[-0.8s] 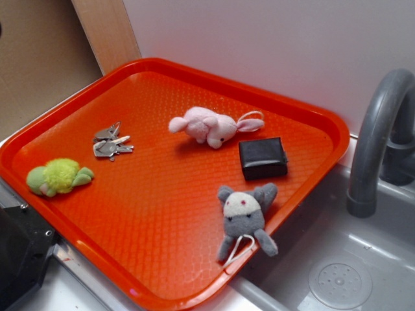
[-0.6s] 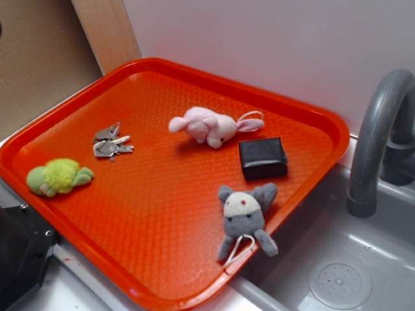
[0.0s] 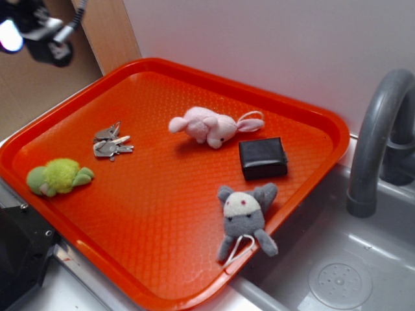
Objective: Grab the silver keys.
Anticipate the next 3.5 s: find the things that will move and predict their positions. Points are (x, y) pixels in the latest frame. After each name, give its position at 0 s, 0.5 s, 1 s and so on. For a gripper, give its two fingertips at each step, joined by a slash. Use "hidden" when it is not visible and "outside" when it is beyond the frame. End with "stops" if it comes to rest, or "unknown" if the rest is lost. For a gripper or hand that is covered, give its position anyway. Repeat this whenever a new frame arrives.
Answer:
silver keys: (112, 143) (112, 143) (112, 143) (112, 143) (111, 143) (110, 144) (106, 146) (88, 138)
robot's right gripper: (13, 47)/(51, 57) (48, 78)/(96, 86) (72, 95)/(116, 104) (94, 124)/(134, 133) (93, 134)/(133, 145) (94, 139)/(119, 147) (100, 141)/(111, 146) (55, 95)/(62, 98)

